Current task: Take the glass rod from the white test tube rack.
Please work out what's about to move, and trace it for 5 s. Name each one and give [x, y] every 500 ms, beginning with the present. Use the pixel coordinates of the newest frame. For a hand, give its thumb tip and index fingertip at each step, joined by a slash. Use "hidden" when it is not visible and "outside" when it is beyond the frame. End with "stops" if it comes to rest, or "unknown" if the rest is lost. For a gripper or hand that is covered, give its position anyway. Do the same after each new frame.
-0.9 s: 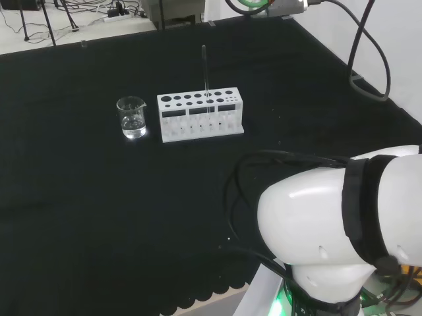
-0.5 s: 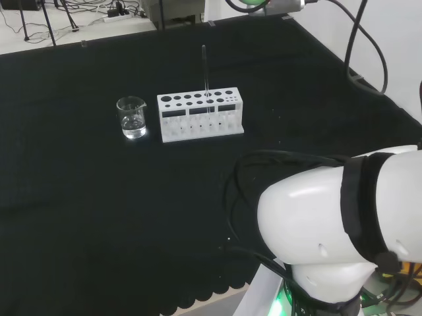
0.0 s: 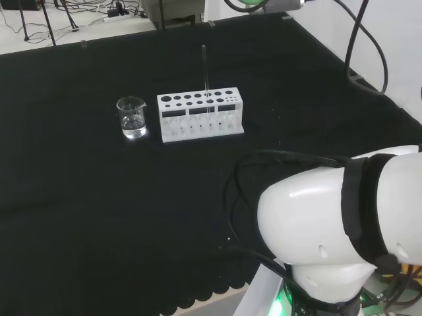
five-fingered robot hand: outside outside outside outside outside [226, 22]/[191, 16] [230, 37]/[196, 33] [232, 48]/[197, 44] [233, 59]/[199, 55] [231, 63]/[197, 59] [231, 65]/[199, 62]

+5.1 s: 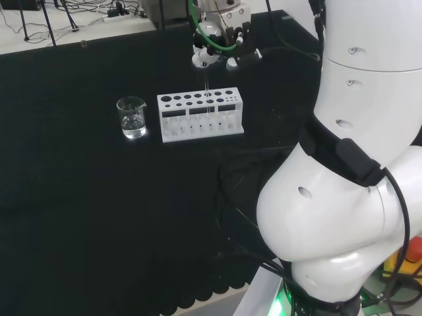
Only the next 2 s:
clear glass rod: [207, 87] [207, 87] [208, 83] [209, 76] [211, 69]
five-fingered robot hand: [231, 65]/[199, 63] [230, 67]/[201, 63] [231, 64]/[204, 59] [232, 58]/[207, 51] [234, 52]/[210, 44]

